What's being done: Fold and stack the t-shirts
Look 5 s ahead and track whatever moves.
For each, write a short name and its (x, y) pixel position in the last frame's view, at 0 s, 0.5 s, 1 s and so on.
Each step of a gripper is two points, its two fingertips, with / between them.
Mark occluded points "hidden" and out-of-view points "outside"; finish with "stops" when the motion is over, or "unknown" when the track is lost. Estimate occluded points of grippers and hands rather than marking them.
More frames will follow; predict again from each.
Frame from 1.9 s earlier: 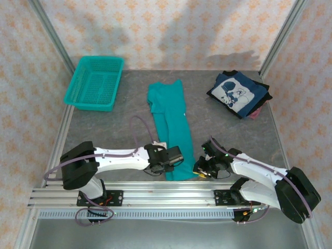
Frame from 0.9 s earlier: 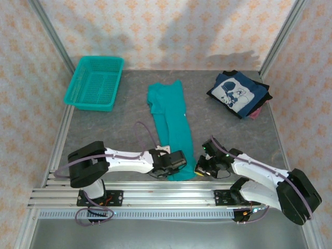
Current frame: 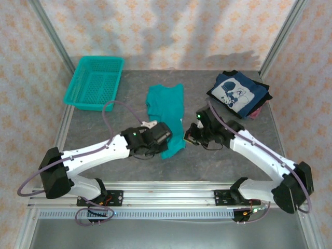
teal t-shirt with white lettering: (165, 119) (165, 114) (165, 113) (165, 113) (165, 111) (165, 110) (165, 110) (165, 110) (164, 111) (164, 116) (165, 126)
robot's left gripper: (162, 145)/(162, 145) (154, 127)/(154, 127) (155, 119)/(155, 119) (157, 118)/(157, 118) (153, 111)/(160, 107) (147, 108)/(155, 103) (142, 135)/(151, 131) (147, 134)/(155, 129) (153, 131)/(155, 130) (154, 140)/(154, 140) (152, 148)/(152, 148)
robot's right gripper: (185, 139)/(186, 139) (180, 120)/(180, 120) (179, 113)/(179, 113) (179, 112)/(179, 112) (176, 96)/(182, 102) (179, 103)/(187, 110) (174, 132)/(183, 138) (172, 129)/(179, 136) (173, 132)/(176, 135) (177, 137)/(177, 138) (177, 148)/(177, 148)

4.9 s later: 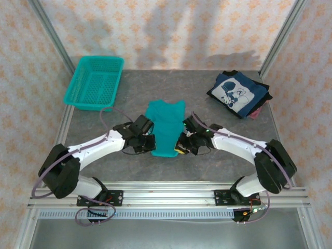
teal t-shirt with white lettering: (165, 127) (165, 119) (165, 115) (164, 113) (163, 111) (164, 109) (164, 108) (164, 108) (165, 107) (172, 106) (183, 102)
robot's left gripper: (153, 148)/(153, 148) (152, 131)/(152, 131) (153, 118)/(153, 118) (154, 111)/(154, 111) (156, 106)/(156, 106) (148, 90)/(155, 84) (141, 97)/(151, 91) (123, 102)/(137, 95) (101, 122)/(116, 114) (97, 130)/(113, 122) (99, 129)/(117, 121)
robot's right gripper: (177, 150)/(177, 150) (176, 132)/(176, 132) (178, 118)/(178, 118) (178, 110)/(179, 110) (179, 107)/(179, 108) (185, 82)/(190, 90) (180, 98)/(191, 105) (176, 99)/(187, 103) (173, 101)/(181, 102) (176, 102)/(177, 102) (194, 85)/(194, 85)

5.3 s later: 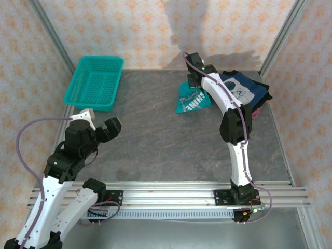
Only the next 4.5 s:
teal t-shirt with white lettering: (193, 98) (210, 78) (218, 71) (230, 82) (236, 86) (240, 87) stops
robot's left gripper: (99, 128)/(117, 120) (98, 128)/(116, 120) (97, 127)/(115, 120) (97, 127)/(115, 120) (97, 129)/(116, 121) (97, 131)/(115, 123) (100, 137)/(118, 129) (84, 133)/(102, 122) (86, 127)/(104, 120) (98, 120)/(116, 118)
robot's right gripper: (199, 82)/(200, 82) (212, 63)/(213, 63) (225, 56)/(225, 56) (247, 77)/(248, 77) (256, 89)/(256, 89) (256, 87)/(264, 93) (261, 86)/(275, 99) (232, 112)/(247, 122) (227, 116)/(244, 122) (228, 113)/(245, 119)

